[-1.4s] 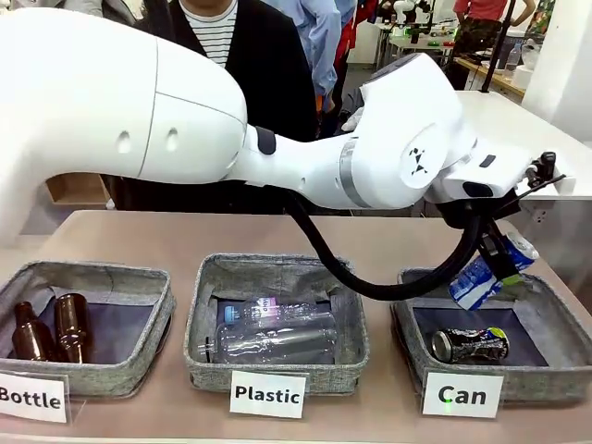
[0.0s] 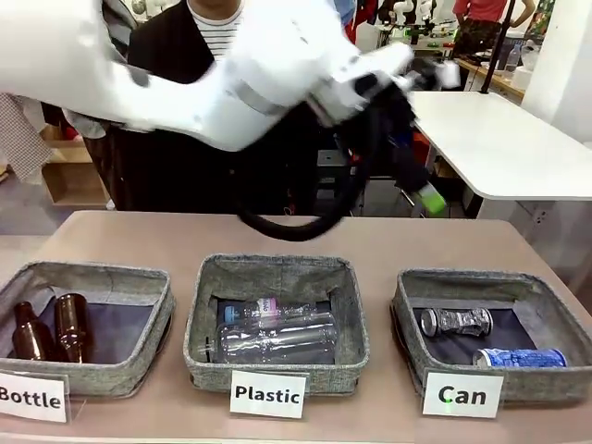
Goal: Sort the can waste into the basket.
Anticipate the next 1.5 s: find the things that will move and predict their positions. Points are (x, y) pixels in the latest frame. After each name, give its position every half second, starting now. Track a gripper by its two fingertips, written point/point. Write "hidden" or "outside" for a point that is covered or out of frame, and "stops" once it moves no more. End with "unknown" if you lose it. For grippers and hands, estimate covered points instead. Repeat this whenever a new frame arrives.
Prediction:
robot's left gripper: (435, 210)/(417, 194) (282, 148)/(273, 146) (145, 159)/(153, 172) (83, 181)/(101, 200)
robot's right gripper: outside (503, 198)/(506, 155) (445, 202)/(446, 159) (439, 206)/(440, 163)

